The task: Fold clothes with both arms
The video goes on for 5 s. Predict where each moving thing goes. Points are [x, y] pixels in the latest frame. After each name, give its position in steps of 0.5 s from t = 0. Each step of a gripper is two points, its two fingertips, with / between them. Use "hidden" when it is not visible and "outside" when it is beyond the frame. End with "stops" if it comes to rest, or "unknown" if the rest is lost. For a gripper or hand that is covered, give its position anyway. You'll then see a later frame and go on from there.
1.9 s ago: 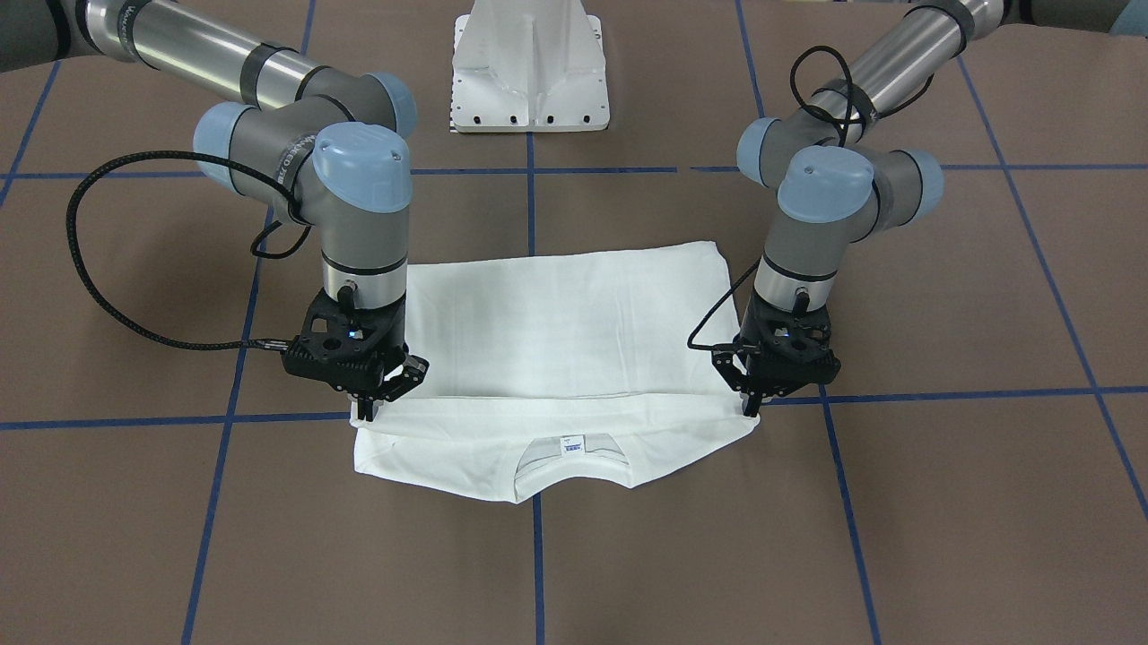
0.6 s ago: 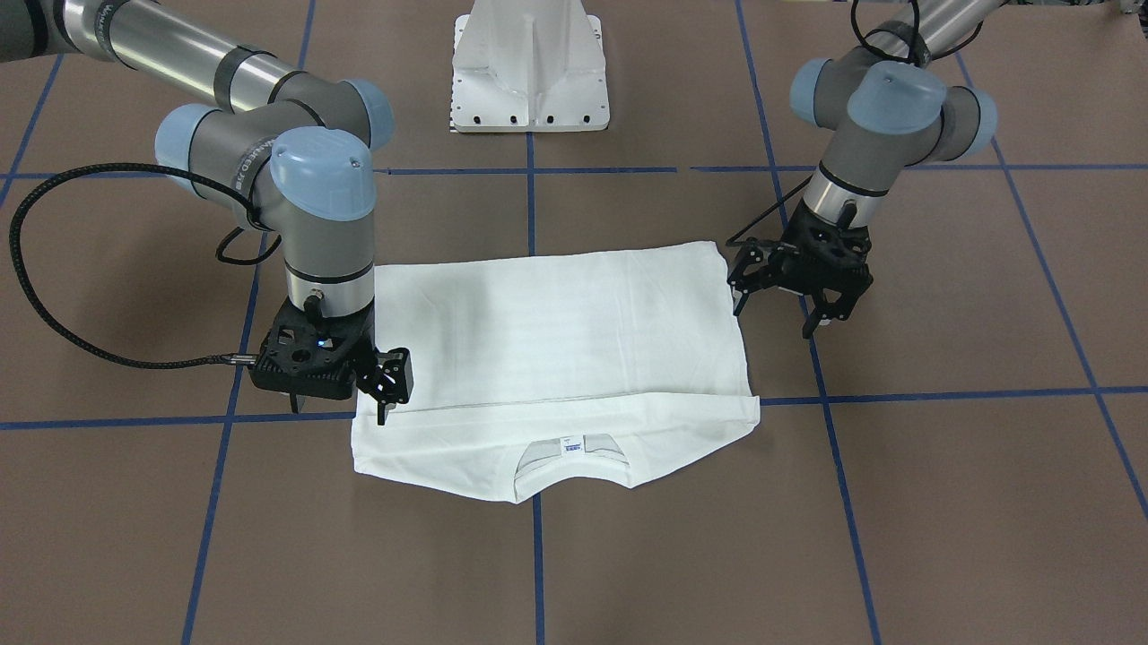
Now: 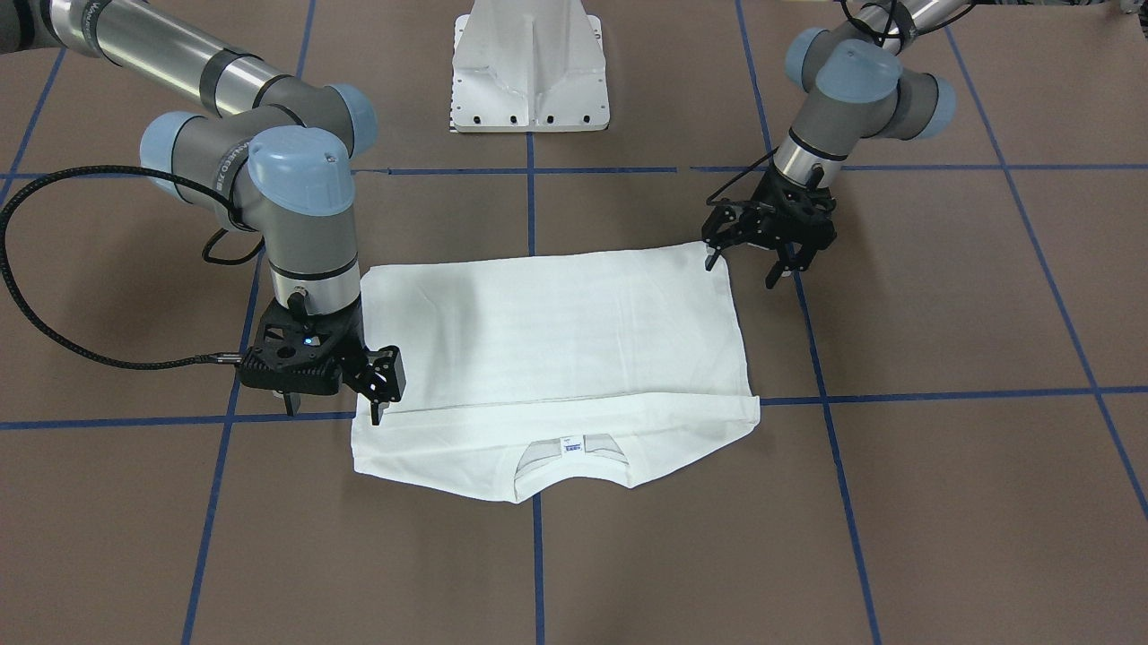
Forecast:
white T-shirt: [553, 371] [553, 371] [553, 371] [577, 391] [612, 421] [647, 450] [654, 456] stops
robot's left gripper: [765, 286]/[710, 269] [725, 269]/[680, 256] [698, 264]/[696, 264] [740, 289]/[738, 289] [834, 412]/[831, 412] [845, 548]/[841, 548] [878, 577]/[817, 564] [898, 550]/[817, 529] [901, 545]/[821, 524] stops
robot's right gripper: [375, 421]/[299, 412] [375, 420]/[299, 412] [377, 419]/[301, 411] [376, 419]/[300, 411] [379, 418]/[303, 410] [384, 417]/[308, 409] [426, 427]/[353, 416] [507, 465]/[444, 452] [512, 467]/[465, 456] [516, 458]/[476, 450] [520, 451]/[485, 445]

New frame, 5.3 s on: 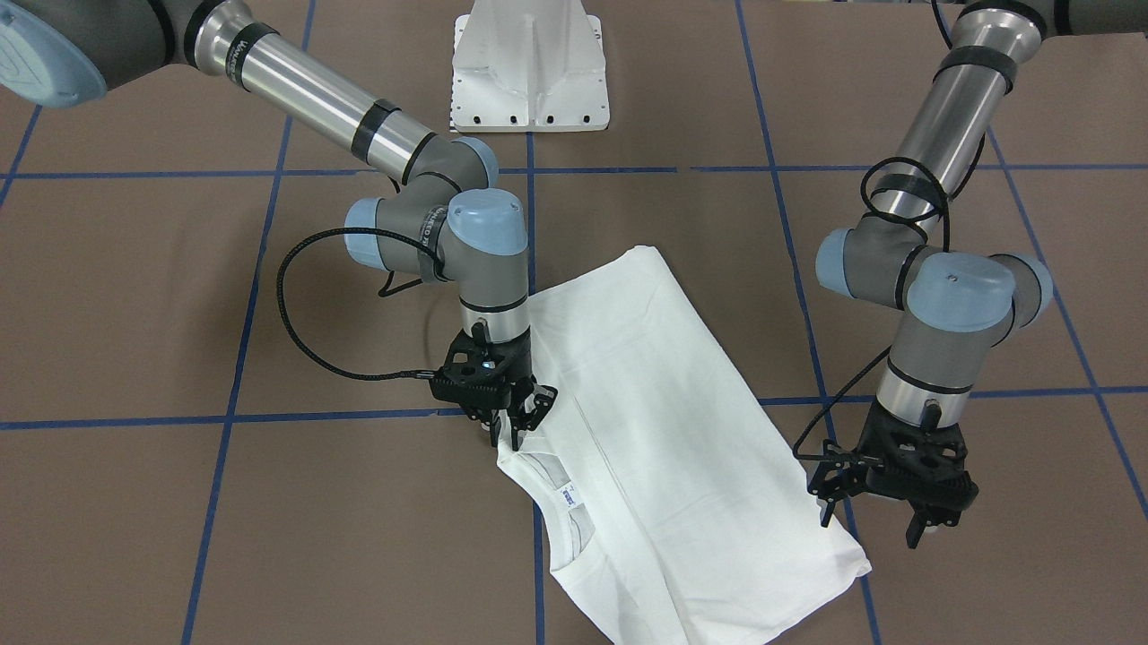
white T-shirt: [657, 457] [620, 431] [583, 406] [551, 383] stops
robot's right gripper: [520, 448]/[494, 444] [520, 432]/[518, 432] [491, 332]/[489, 332] [435, 289]/[432, 288] [437, 312]/[395, 307] [508, 399]/[441, 383] [508, 456]/[442, 436] [496, 472]/[431, 452] [466, 478]/[400, 462] [378, 468]/[306, 460] [394, 458]/[320, 451]

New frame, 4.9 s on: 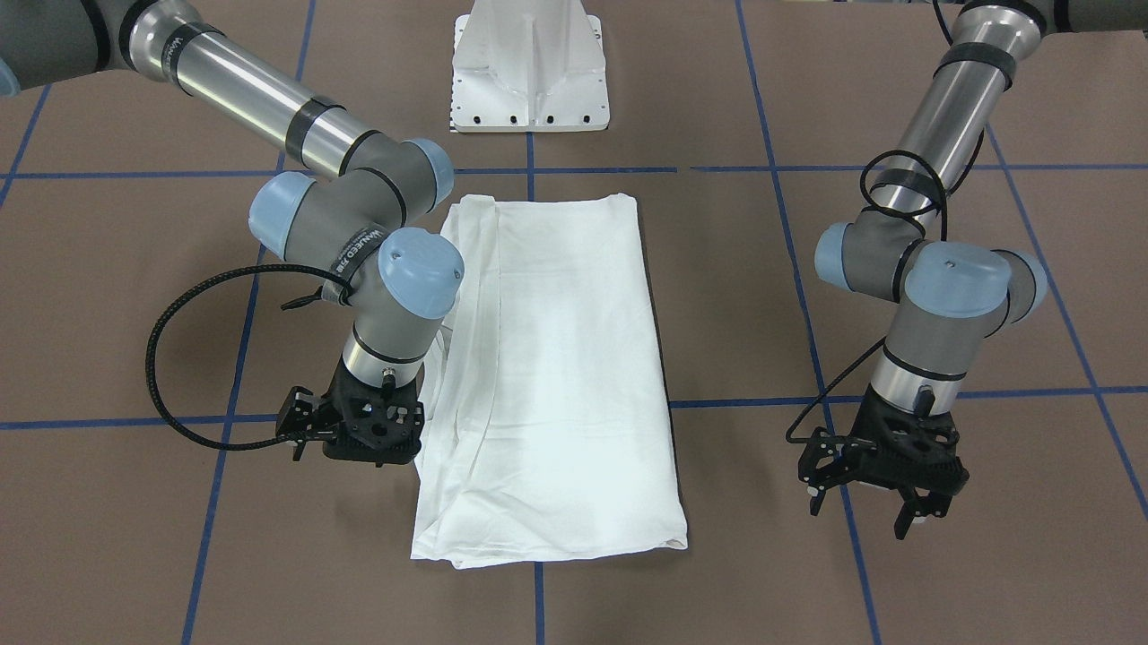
robot's right gripper: [376, 462]/[301, 455] [481, 427]/[410, 414] [514, 405]/[458, 391] [497, 407]/[468, 400] [498, 409]/[463, 400] [494, 408]/[467, 401] [477, 407]/[477, 407] [444, 408]/[444, 408] [410, 408]/[394, 407] [460, 390]/[394, 387] [487, 341]/[423, 327]

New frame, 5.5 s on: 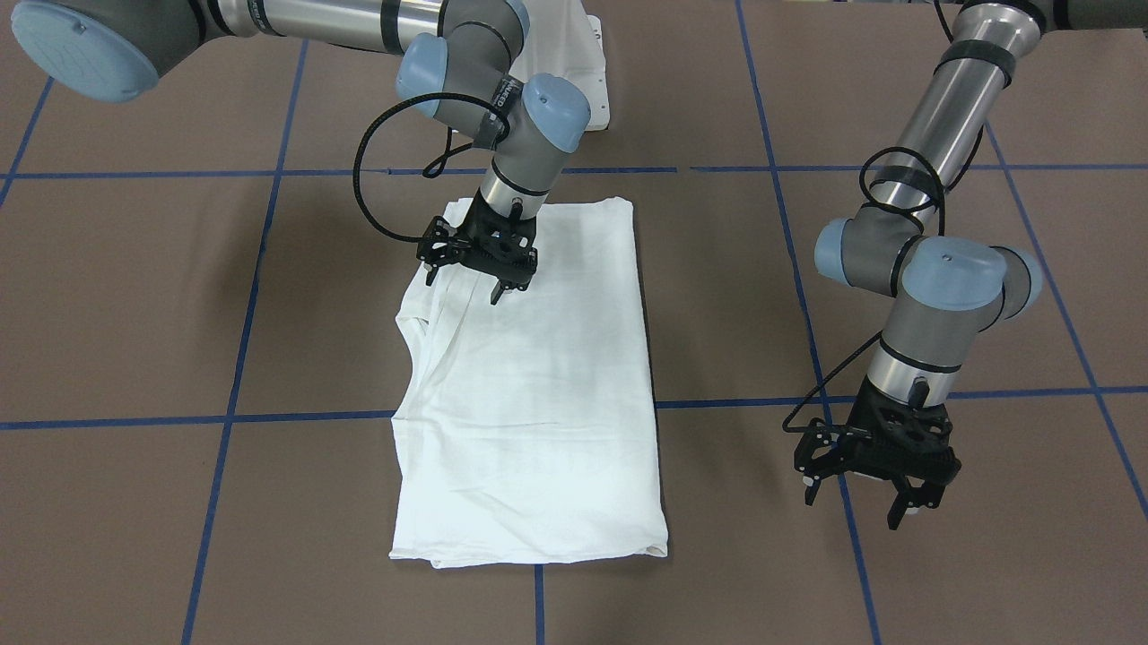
robot's left gripper: [888, 524]/[812, 501] [888, 523]/[812, 501] [888, 523]/[812, 500] [887, 523]/[811, 500] [865, 503]/[792, 477] [816, 414]/[751, 386] [706, 285]/[650, 260] [643, 215]/[590, 203] [633, 206]/[583, 200] [641, 220]/[592, 216] [629, 223]/[600, 220]
robot's right gripper: [490, 301]/[431, 284] [468, 303]/[410, 284] [438, 298]/[381, 277] [369, 268]/[306, 249] [386, 258]/[318, 246] [372, 231]/[306, 232] [303, 209]/[248, 214] [325, 206]/[276, 207] [367, 214]/[318, 208] stops

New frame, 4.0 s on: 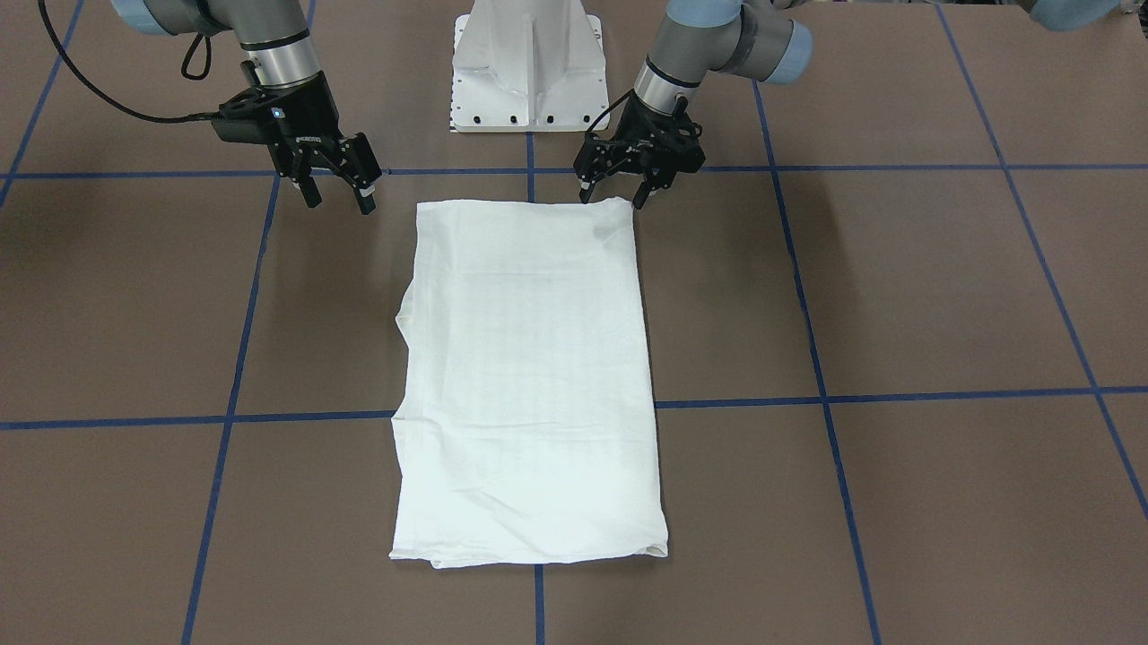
robot's left gripper: [634, 207]/[584, 201] [642, 220]/[592, 216] [629, 223]/[600, 221] [624, 223]/[604, 221] [613, 221]/[612, 221] [613, 220]/[612, 220] stops
robot's right gripper: [368, 214]/[318, 208] [372, 213]/[322, 207] [374, 211]/[324, 206] [378, 209]/[329, 203] [412, 204]/[368, 194] [458, 219]/[423, 201] [467, 217]/[440, 196] [465, 217]/[442, 195] [471, 224]/[448, 202] [470, 227]/[454, 210] [468, 228]/[466, 226]

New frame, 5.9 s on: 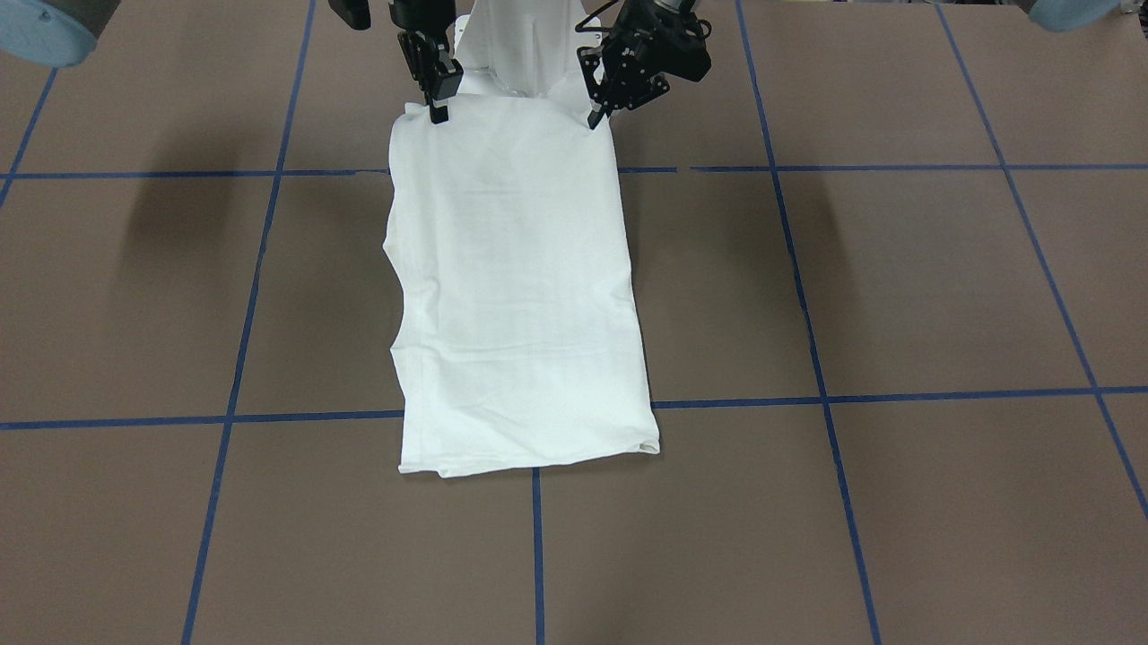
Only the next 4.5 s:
white T-shirt: [518, 290] [516, 267] [517, 276] [519, 297] [521, 317] [522, 330] stops
robot's left gripper: [594, 130]/[593, 130] [586, 91]/[584, 91] [597, 197]/[596, 197] [611, 295]/[610, 295] [622, 339]/[621, 339] [625, 349]/[623, 349] [681, 364]/[626, 350] [732, 382]/[665, 360] stops
robot's right gripper: [441, 124]/[439, 122] [436, 109]/[434, 107] [443, 200]/[441, 198] [436, 293]/[433, 290] [452, 340]/[449, 337] [450, 352]/[447, 349] [485, 352]/[452, 333] [525, 330]/[471, 309] [521, 375]/[464, 349] [505, 399]/[458, 368]

